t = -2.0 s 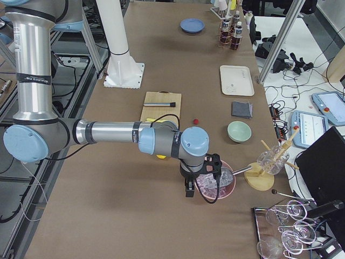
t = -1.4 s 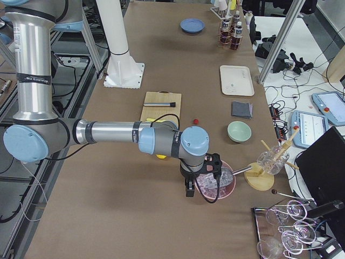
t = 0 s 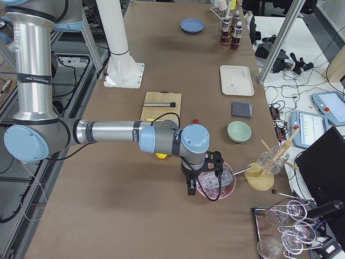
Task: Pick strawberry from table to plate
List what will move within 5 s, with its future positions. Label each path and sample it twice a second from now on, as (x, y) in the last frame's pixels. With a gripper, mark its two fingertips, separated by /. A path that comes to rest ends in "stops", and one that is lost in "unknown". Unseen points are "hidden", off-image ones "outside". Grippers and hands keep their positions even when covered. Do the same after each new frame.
robot's left gripper: outside outside outside outside outside outside/(198, 3) (198, 8)/(196, 12) (196, 13)/(193, 17) (194, 17)/(192, 21) (194, 19)/(192, 23) (193, 20)/(191, 23)
robot's right gripper: (190, 170)/(191, 191) (190, 169)/(191, 190) (189, 169)/(190, 190) (189, 169)/(190, 190) (191, 166)/(192, 187) (196, 152)/(196, 171) (201, 137)/(200, 154) (204, 128)/(202, 143) (205, 124)/(203, 139) (206, 122)/(204, 136) (207, 119)/(205, 134)

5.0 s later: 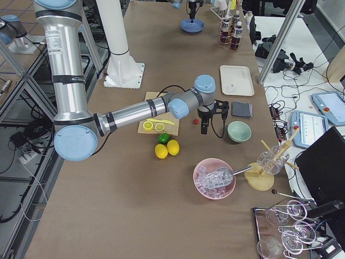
blue plate: (192, 25) (190, 27) (197, 29) (196, 40) (192, 53) (186, 65) (181, 73) (180, 74) (180, 76) stops
red strawberry: (196, 121) (196, 121) (196, 121) (196, 121) (196, 121) (196, 121) (196, 121) (196, 121) (196, 120) (197, 116) (196, 107)
robot's left gripper: (193, 21)/(191, 23) (193, 23)/(193, 23) (198, 24)/(198, 24) (198, 31)/(198, 31) (191, 45)/(191, 45) (183, 60)/(183, 60) (178, 67)/(178, 68) (177, 68)/(177, 68) (177, 68)/(177, 68) (177, 65)/(180, 66) (182, 61)/(184, 62)
robot's right gripper: (207, 119)/(205, 134) (206, 118)/(204, 132) (207, 119)/(205, 133) (205, 119)/(204, 132) (204, 112)/(202, 125) (201, 107)/(200, 119) (199, 107)/(197, 119) (198, 112)/(196, 123) (197, 115)/(195, 125) (197, 117)/(196, 121) (201, 104)/(200, 107)

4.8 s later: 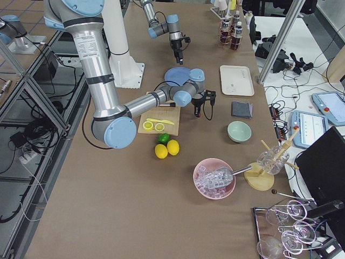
red strawberry: (198, 114) (195, 100) (191, 86) (186, 81) (180, 79) stops
robot's left gripper: (178, 63)/(181, 65) (188, 55)/(188, 58) (198, 40)/(197, 43) (204, 26)/(202, 30) (205, 18)/(202, 22) (205, 11)/(202, 15) (206, 9)/(203, 13) (206, 8)/(202, 12) outside/(203, 4) outside outside
robot's right gripper: (199, 112)/(198, 116) (201, 95)/(200, 99) (193, 84)/(192, 87) (184, 75)/(183, 78) (180, 76)/(180, 79) (178, 76)/(177, 79) (179, 77)/(178, 80) (180, 69)/(178, 77) (188, 73)/(186, 82) (198, 107)/(200, 120) (197, 143)/(199, 160)

